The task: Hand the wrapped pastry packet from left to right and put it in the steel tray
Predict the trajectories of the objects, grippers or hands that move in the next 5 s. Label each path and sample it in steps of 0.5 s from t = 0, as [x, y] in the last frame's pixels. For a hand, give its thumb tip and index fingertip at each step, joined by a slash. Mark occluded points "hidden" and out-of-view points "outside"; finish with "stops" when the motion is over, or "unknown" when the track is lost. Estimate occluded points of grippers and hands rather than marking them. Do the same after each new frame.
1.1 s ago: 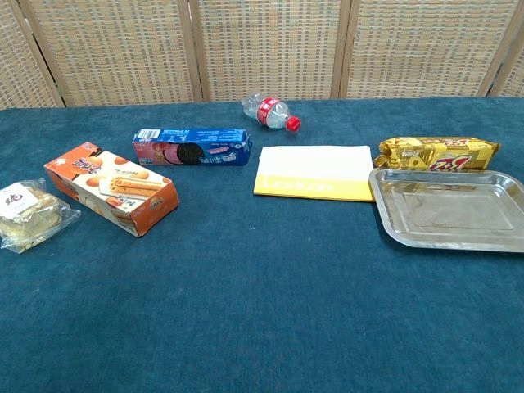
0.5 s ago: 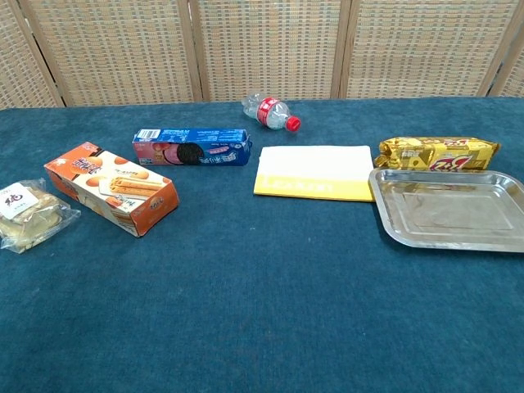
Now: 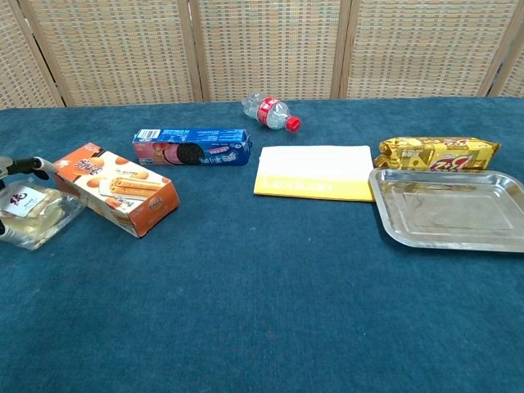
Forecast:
wrapped pastry packet: [36, 213] [16, 176] [141, 168] [258, 226] [287, 257] [287, 257] [287, 257] [287, 259] [330, 212] [419, 157] [468, 196]
left robot hand: [28, 239]/[57, 170] [13, 193]/[20, 151] [139, 188]/[160, 138] [241, 214]/[290, 140] [149, 182]/[194, 87] [38, 142]/[67, 41] outside outside outside outside outside
right robot hand: outside outside outside outside outside outside [386, 269]/[282, 195] [320, 278]/[247, 221] [342, 226]/[296, 183] [431, 171]/[386, 129] [493, 192]/[437, 143]

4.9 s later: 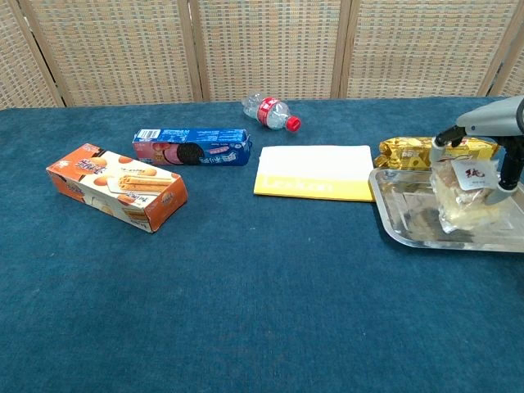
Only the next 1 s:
wrapped pastry packet: [468, 193] [465, 205] [465, 205]
right robot hand: [487, 202]/[433, 162] [514, 151]/[453, 65] outside

